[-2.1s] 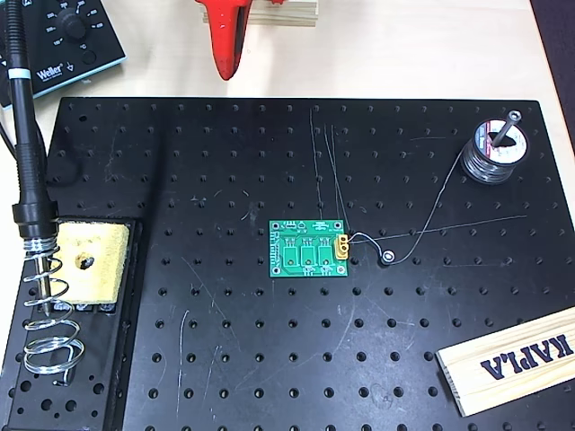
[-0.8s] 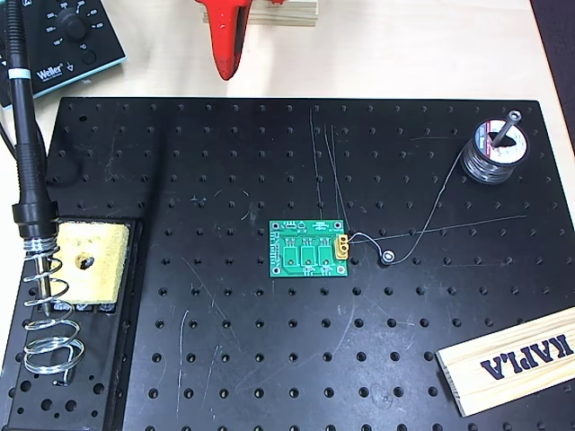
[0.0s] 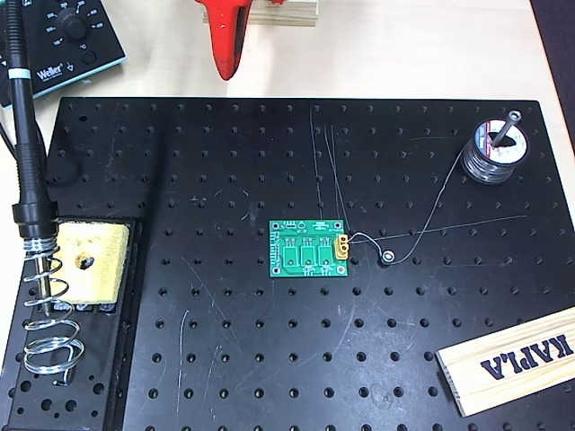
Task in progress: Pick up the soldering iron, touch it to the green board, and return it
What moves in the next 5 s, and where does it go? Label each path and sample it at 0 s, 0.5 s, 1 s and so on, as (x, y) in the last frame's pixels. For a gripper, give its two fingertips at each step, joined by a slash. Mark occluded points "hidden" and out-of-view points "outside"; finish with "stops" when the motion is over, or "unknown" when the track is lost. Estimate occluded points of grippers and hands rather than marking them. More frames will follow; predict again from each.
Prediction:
black soldering iron: (28, 148) (28, 148) (28, 148) (28, 148) (28, 148) (28, 148) (24, 147) (9, 153) (8, 154) (4, 140) (1, 77)
gripper: (230, 78)/(230, 78) (234, 75)/(234, 75) (219, 46)/(219, 46) (173, 124)/(173, 124) (82, 183)/(58, 197) (46, 175)/(25, 191) (31, 171)/(20, 179) (17, 185)/(9, 191) (20, 193)/(4, 205) (17, 186)/(11, 190) outside

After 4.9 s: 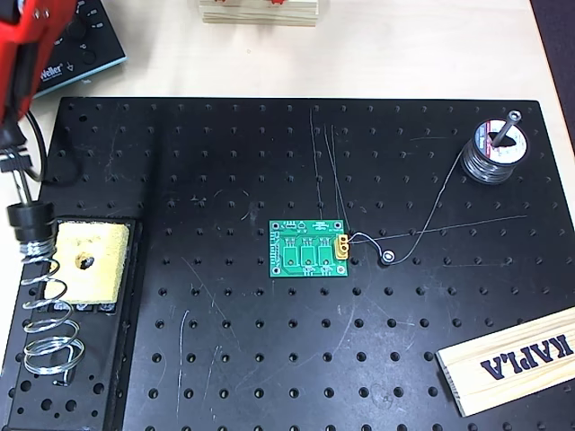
black soldering iron: (2, 90) (11, 32) (90, 12) (234, 67) (238, 95) (242, 123) (243, 135) stops
gripper: (0, 124)/outside outside (108, 17)/(102, 17) (262, 105)/(259, 108) (276, 148)/(274, 152) (274, 162)/(271, 166) (274, 169)/(272, 173) stops

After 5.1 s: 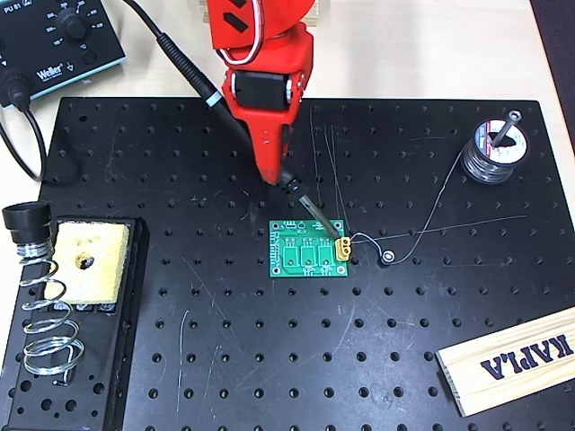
black soldering iron: (246, 136) (244, 134) (212, 102) (189, 96) (179, 130) (195, 159) (217, 168) (225, 166) stops
gripper: (277, 169)/(275, 173) (275, 167)/(273, 172) (241, 127)/(239, 131) (212, 127)/(209, 131) (211, 165)/(208, 170) (224, 186)/(222, 191) (249, 198)/(247, 203) (260, 190)/(258, 195) stops

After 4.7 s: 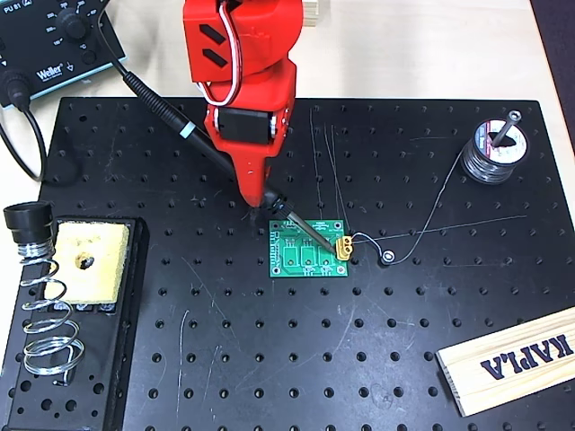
black soldering iron: (226, 165) (224, 160) (182, 120) (114, 71) (57, 73) (0, 76) (2, 79) (2, 108) (13, 139) (27, 139) (18, 147)
gripper: (261, 189)/(259, 194) (261, 189)/(259, 194) (214, 153)/(211, 157) (115, 80)/(108, 82) (18, 47)/(8, 48) outside (6, 98)/outside (27, 156)/(18, 159) (62, 196)/(53, 200) (99, 206)/(88, 212) (83, 225)/(74, 230)

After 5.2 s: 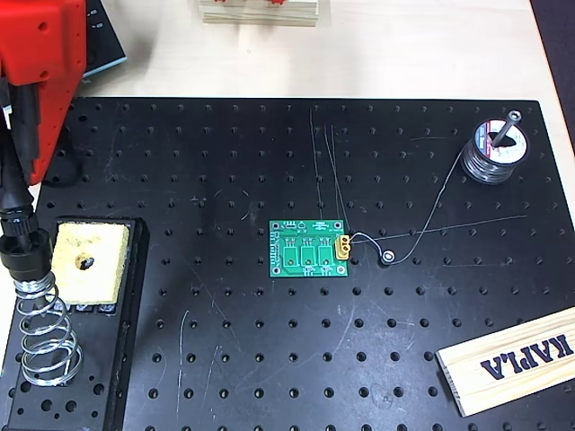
black soldering iron: (8, 153) (35, 138) (52, 147) (32, 147) stops
gripper: (77, 230)/(68, 235) (106, 206)/(97, 210) (116, 205)/(107, 209) (150, 224)/(139, 231) (163, 194)/(162, 195) (185, 117)/(184, 118) (198, 75)/(198, 75) (213, 74)/(213, 74) (229, 77)/(229, 78) stops

